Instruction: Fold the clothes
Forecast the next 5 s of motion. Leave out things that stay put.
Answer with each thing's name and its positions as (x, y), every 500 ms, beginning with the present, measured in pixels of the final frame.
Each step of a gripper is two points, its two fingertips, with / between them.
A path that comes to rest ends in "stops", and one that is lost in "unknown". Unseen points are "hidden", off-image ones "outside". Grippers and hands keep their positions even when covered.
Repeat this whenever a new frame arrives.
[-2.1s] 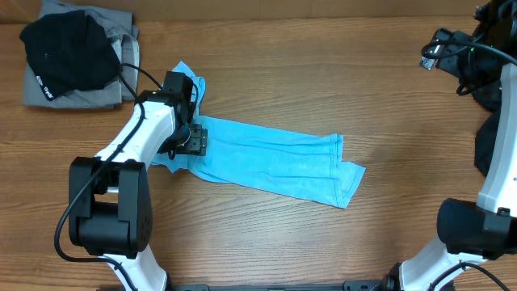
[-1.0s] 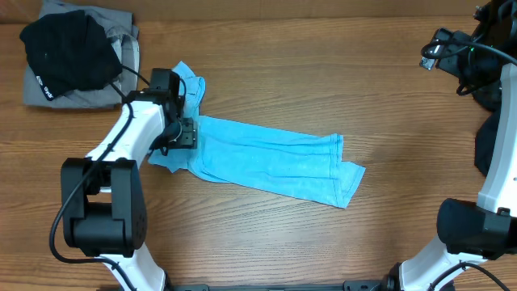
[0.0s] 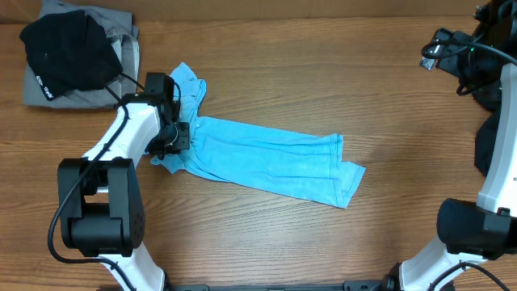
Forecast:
robot's left gripper: (174, 149)/(177, 149) (175, 149)/(175, 149) (174, 144)/(177, 143) (174, 144)/(177, 143) (174, 144)/(177, 144) (172, 146)/(178, 146) (168, 138)/(179, 137) (170, 139)/(178, 138) (171, 141)/(184, 140) (180, 145)/(186, 144) (180, 145)/(180, 145)
robot's right gripper: (424, 63)/(469, 83) (424, 63)/(469, 83) (424, 63)/(469, 83) (423, 62)/(469, 82) (415, 56)/(457, 77) (413, 54)/(455, 75) (411, 55)/(453, 76) (403, 64)/(443, 84) (403, 65)/(443, 86) (403, 66)/(443, 86) (394, 65)/(434, 85)

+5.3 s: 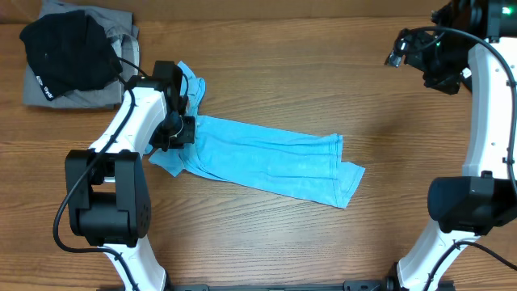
light blue t-shirt: (249, 151) (246, 149) (243, 148) (238, 143) (232, 141) (227, 144) (223, 145) (223, 145) (232, 137) (266, 106) (265, 104)
robot's left gripper: (180, 148)/(180, 148) (175, 111)/(175, 111) (157, 105)/(158, 105) (120, 98)/(120, 98) (89, 92)/(89, 92) (100, 93)/(100, 92) (99, 93)/(100, 93) (99, 94)/(100, 93) (101, 93)/(102, 93) (117, 93)/(117, 93) (130, 95)/(130, 95)
robot's right gripper: (384, 64)/(423, 83) (353, 81)/(388, 97) (316, 115)/(348, 126) (314, 131)/(345, 142) (312, 128)/(342, 142) (296, 135)/(323, 147) (281, 151)/(313, 158) (292, 147)/(308, 150) (312, 134)/(313, 134) (400, 63)/(412, 74) (375, 87)/(406, 109)

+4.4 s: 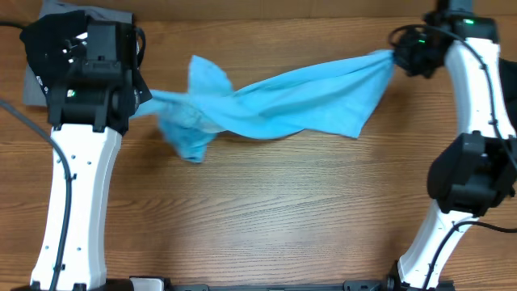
light blue t-shirt: (267, 106) (265, 104) (264, 105) (240, 96) (234, 97) (233, 99) (233, 101) (231, 99) (228, 98) stops
robot's left gripper: (111, 93)/(112, 93) (129, 95)/(129, 95) (134, 95)/(134, 95) (115, 51)/(115, 51) (108, 47)/(108, 47) (108, 47)/(108, 47) (112, 52)/(112, 52) (108, 55)/(108, 55) (111, 52)/(111, 52) (113, 53)/(114, 53) (115, 52)/(116, 52)
robot's right gripper: (394, 61)/(396, 62) (384, 81)/(414, 104) (308, 116)/(341, 128) (259, 131)/(290, 139) (249, 120)/(279, 130) (217, 148)/(249, 146) (212, 144)/(244, 130) (213, 142)/(243, 129) (217, 144)/(241, 133) (222, 150)/(246, 141) (213, 152)/(236, 144)

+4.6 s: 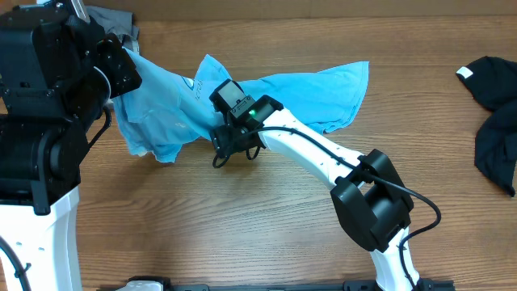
light blue t-shirt: (225, 99) (227, 99) (228, 98) (229, 98) (222, 101) (214, 107) (209, 113) (216, 118) (245, 149) (271, 183) (261, 159)
robot's left gripper: (113, 53)/(113, 53) (116, 51)/(117, 51) (125, 50)/(125, 50) (123, 51)/(124, 51) (104, 54)/(105, 54) (99, 59)/(99, 59) (99, 60)/(99, 60) (96, 61)/(96, 61) (15, 105)/(15, 105) outside (42, 21)/(43, 21)
robot's right gripper: (217, 148)/(241, 140) (213, 152)/(236, 144) (211, 148)/(234, 139) (220, 143)/(235, 137) (229, 143)/(239, 139) (242, 140)/(242, 140) (272, 98)/(272, 98) (341, 96)/(341, 96) (438, 115)/(438, 115) outside (484, 71)/(484, 72)

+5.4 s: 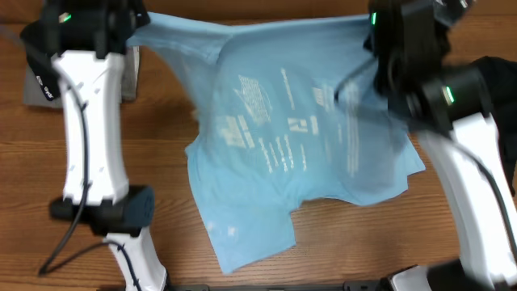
light blue t-shirt: (287, 128) (288, 150) (288, 150) (288, 150) (288, 150) (288, 150) (288, 150) (288, 150) (288, 150) (288, 150) (286, 145)
robot's left gripper: (109, 16)/(110, 15) (139, 53)/(171, 42) (144, 55)/(179, 46) (183, 84)/(216, 78) (160, 59)/(194, 51) (178, 73)/(210, 65) (169, 90)/(196, 82) (178, 93)/(202, 88) (188, 96)/(199, 94) (196, 95)/(196, 95) (195, 25)/(195, 25)
robot's right gripper: (407, 24)/(409, 25) (373, 50)/(410, 68) (364, 60)/(401, 79) (358, 71)/(394, 90) (357, 81)/(392, 99) (347, 93)/(381, 112) (343, 100)/(375, 119) (343, 99)/(375, 117) (343, 99)/(375, 117) (343, 98)/(375, 116) (342, 91)/(374, 109)

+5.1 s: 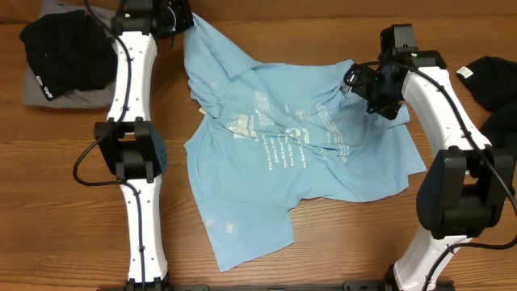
light blue t-shirt: (286, 143) (286, 144) (286, 144) (286, 144) (287, 143) (290, 141) (293, 138) stops
robot's left gripper: (190, 15)/(190, 15) (181, 31)/(210, 15) (198, 80)/(232, 68) (193, 83)/(229, 75) (193, 82)/(229, 74) (193, 82)/(229, 74) (193, 83)/(228, 77) (182, 58)/(219, 53) (159, 56)/(202, 50) (143, 100)/(191, 92) (172, 173)/(211, 165)
robot's right gripper: (342, 91)/(374, 109) (340, 111)/(370, 128) (336, 85)/(364, 101) (336, 92)/(358, 107) (349, 96)/(354, 99) (421, 52)/(421, 52) (461, 50)/(481, 82) (469, 59)/(490, 95) (474, 97)/(504, 138) (471, 137)/(506, 181) (436, 148)/(464, 185)

